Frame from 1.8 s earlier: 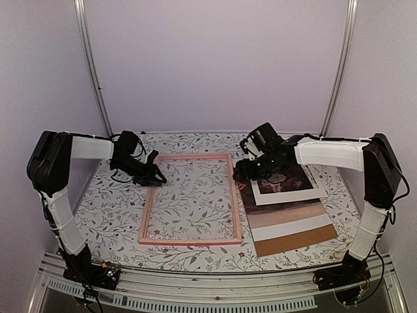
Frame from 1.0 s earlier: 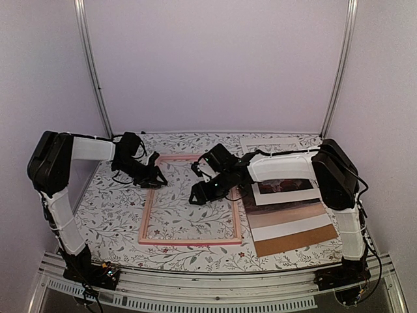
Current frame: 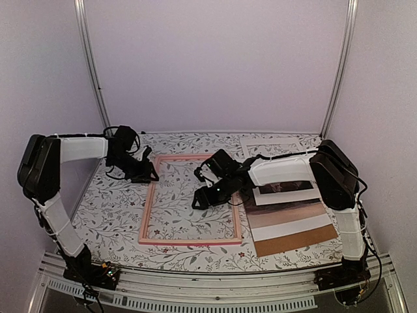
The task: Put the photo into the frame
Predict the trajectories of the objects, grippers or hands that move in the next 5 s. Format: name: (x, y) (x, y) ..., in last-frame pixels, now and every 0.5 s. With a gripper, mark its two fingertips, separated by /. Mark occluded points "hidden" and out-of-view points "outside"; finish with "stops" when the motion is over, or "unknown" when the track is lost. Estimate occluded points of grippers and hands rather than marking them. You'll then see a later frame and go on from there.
white mat border: (280, 169) (280, 169) (280, 169) (280, 169) (280, 169) (280, 169) (279, 169) (279, 170) (280, 169) (279, 165) (262, 172)
robot's left gripper: (150, 182)/(158, 180) (143, 178)/(152, 176) (133, 177)/(152, 171) (136, 167)/(154, 162) (141, 173)/(157, 169) (143, 174)/(159, 170) (144, 176)/(160, 172) (145, 175)/(161, 172) (147, 176)/(163, 172) (151, 176)/(169, 173) (163, 171)/(178, 166)
robot's right gripper: (194, 207)/(207, 204) (194, 207)/(208, 204) (211, 182)/(231, 177) (271, 164)/(292, 165) (250, 157)/(265, 158) (244, 167)/(256, 167) (244, 170)/(253, 168) (245, 169)/(252, 168) (248, 167)/(254, 166) (250, 153)/(256, 153) (234, 154)/(240, 153)

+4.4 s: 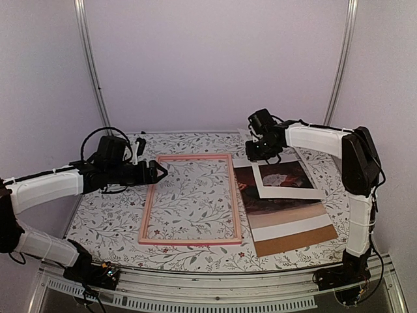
white mat border: (281, 164) (264, 171) (247, 179) (231, 186) (228, 188) (227, 191) (220, 188) (207, 187) (196, 193) (193, 192) (191, 192)
robot's left gripper: (150, 176)/(167, 173) (160, 173)/(176, 168) (172, 177)/(184, 167) (182, 185)/(190, 174) (189, 185)/(194, 178) (193, 182)/(194, 180) (192, 177)/(192, 177) (170, 171)/(170, 171) (161, 180)/(161, 180) (155, 180)/(155, 179) (155, 178)/(155, 178)
robot's right gripper: (250, 156)/(256, 156) (239, 151)/(246, 150) (210, 169)/(217, 168) (197, 185)/(204, 183) (193, 189)/(200, 188) (191, 192)/(199, 190) (192, 192)/(207, 189) (220, 176)/(235, 173) (223, 178)/(238, 175) (229, 182)/(244, 178) (231, 181)/(246, 178)

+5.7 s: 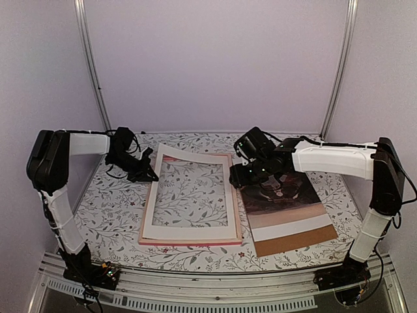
pink wooden picture frame: (192, 198) (192, 198) (192, 198) (192, 198) (192, 198) (192, 198) (191, 198) (182, 195) (177, 194) stops
white mat border: (192, 193) (192, 195) (192, 196) (192, 196) (192, 196) (192, 196) (191, 196) (182, 194) (177, 192) stops
robot's left gripper: (157, 180)/(157, 180) (154, 181)/(158, 179) (146, 176)/(154, 173) (134, 159)/(149, 157) (163, 169)/(182, 171) (222, 189)/(244, 198) (247, 209)/(267, 220) (237, 212)/(257, 223) (224, 210)/(245, 219) (230, 212)/(251, 220) (233, 210)/(253, 215)
robot's right gripper: (231, 181)/(247, 178) (232, 181)/(247, 178) (241, 181)/(257, 179) (289, 175)/(308, 178) (306, 182)/(324, 188) (304, 187)/(321, 193) (303, 190)/(320, 195) (303, 191)/(319, 196) (301, 191)/(317, 196) (295, 194)/(312, 198) (278, 199)/(295, 201)

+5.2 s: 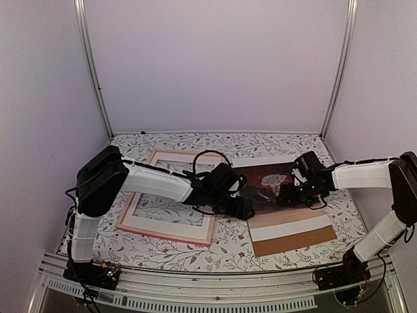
photo print with white back: (277, 194) (277, 194) (277, 194) (277, 194) (277, 194) (277, 194) (276, 193) (272, 192) (269, 192) (267, 191) (265, 190)
robot's left gripper: (233, 210)/(253, 214) (231, 211)/(251, 215) (231, 211)/(251, 215) (231, 211)/(251, 215) (231, 211)/(251, 215) (231, 211)/(251, 215) (231, 211)/(251, 215) (231, 211)/(251, 215) (230, 211)/(250, 212) (227, 209)/(247, 207) (227, 208)/(246, 201)
robot's right gripper: (278, 200)/(295, 202) (305, 193)/(324, 199) (306, 199)/(324, 206) (306, 200)/(323, 206) (307, 199)/(325, 205) (307, 201)/(324, 207) (306, 200)/(323, 205) (301, 202)/(318, 207) (298, 202)/(314, 207) (295, 203)/(311, 208) (294, 202)/(310, 206)

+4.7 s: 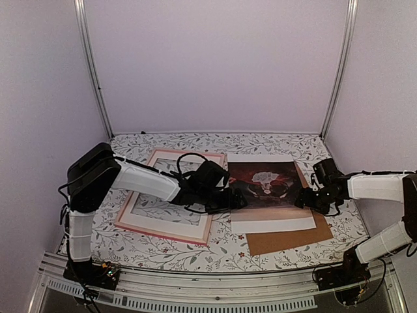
photo print with white back: (267, 191) (265, 190) (263, 189) (262, 188) (260, 187) (243, 170) (190, 145) (160, 162) (167, 168) (184, 166) (192, 180)
robot's left gripper: (225, 208)/(245, 204) (229, 207)/(247, 200) (227, 209)/(244, 201) (229, 206)/(241, 199) (235, 201)/(239, 200) (232, 180)/(232, 180) (186, 132)/(186, 132) (151, 145)/(151, 146) (163, 162)/(164, 163) (178, 162)/(179, 163) (199, 180)/(199, 180)
robot's right gripper: (296, 203)/(312, 208) (293, 201)/(308, 206) (291, 202)/(304, 207) (290, 203)/(303, 207) (288, 201)/(301, 205) (286, 184)/(302, 188) (258, 151)/(276, 153) (247, 164)/(265, 166) (247, 164)/(265, 166) (246, 160)/(265, 163) (247, 164)/(264, 169)

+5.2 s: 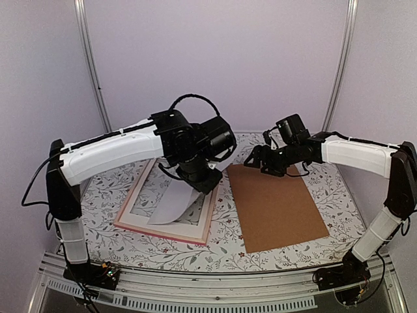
pink wooden picture frame: (174, 192) (174, 192) (174, 192) (174, 192) (174, 192) (174, 192) (174, 193) (179, 196) (188, 201) stops
white mat border: (174, 191) (174, 191) (174, 191) (174, 191) (174, 191) (174, 191) (174, 191) (179, 194) (188, 200) stops
photo print with white back: (194, 186) (199, 193) (201, 195) (203, 196) (205, 196) (206, 196) (207, 194) (210, 184) (205, 170) (189, 159) (177, 157)
robot's left gripper: (206, 187)/(206, 187) (219, 200)/(219, 200) (224, 205)/(225, 206) (219, 209)/(230, 217) (161, 171)/(180, 173) (123, 177)/(143, 170) (128, 191)/(146, 183) (133, 198)/(149, 190) (135, 197)/(151, 188) (113, 181)/(130, 169) (100, 177)/(118, 164)
robot's right gripper: (245, 164)/(261, 171) (238, 159)/(252, 168) (235, 174)/(244, 180) (237, 181)/(238, 181) (239, 181)/(239, 181) (240, 180)/(240, 180) (239, 175)/(239, 175) (237, 163)/(237, 163) (227, 145)/(227, 145) (203, 135)/(203, 135) (185, 133)/(185, 134)

